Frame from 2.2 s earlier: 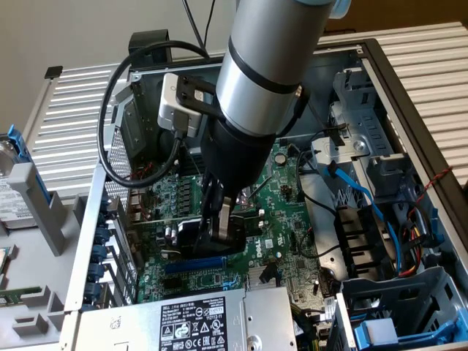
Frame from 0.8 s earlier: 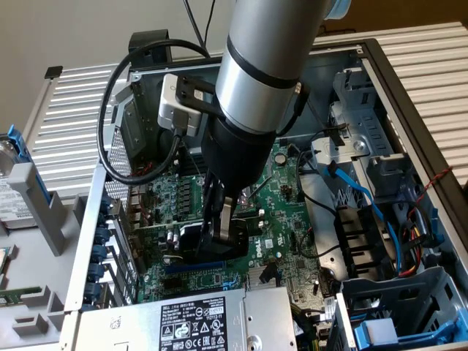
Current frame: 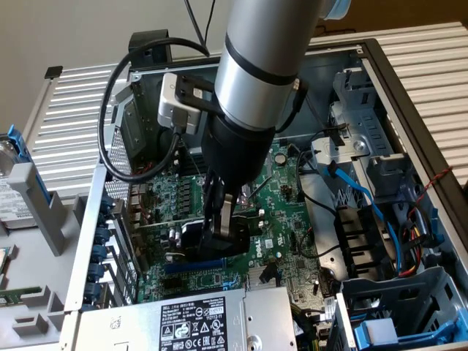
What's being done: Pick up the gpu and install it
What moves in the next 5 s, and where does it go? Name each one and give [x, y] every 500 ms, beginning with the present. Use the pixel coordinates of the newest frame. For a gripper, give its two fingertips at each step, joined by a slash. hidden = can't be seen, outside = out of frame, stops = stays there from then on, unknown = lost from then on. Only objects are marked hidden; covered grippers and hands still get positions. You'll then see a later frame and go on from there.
graphics card with black heatsink: [192, 240] [190, 239] [188, 237] [187, 236] stops
black robot gripper: [214, 252]/[212, 234] [212, 251]/[210, 233] [210, 250]/[208, 232] [207, 249]/[206, 231] stops

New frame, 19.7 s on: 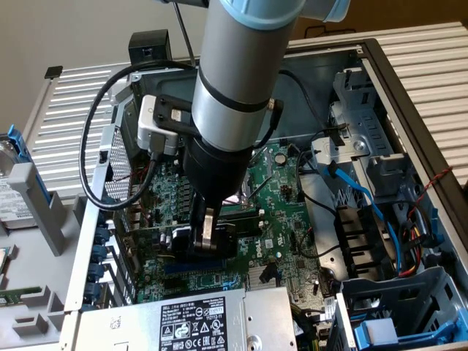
graphics card with black heatsink: [182, 242] [183, 237] [184, 233] [185, 233] [189, 233] [192, 233] [194, 231] [196, 229] [197, 227] [199, 225] [199, 223]
black robot gripper: [203, 258]/[201, 240] [203, 252]/[202, 234] [203, 249]/[202, 230] [206, 248]/[204, 230] [210, 248]/[208, 230] [214, 247]/[211, 229] [217, 246]/[214, 228] [218, 244]/[216, 226] [220, 242]/[217, 223] [222, 240]/[219, 221] [222, 238]/[219, 220]

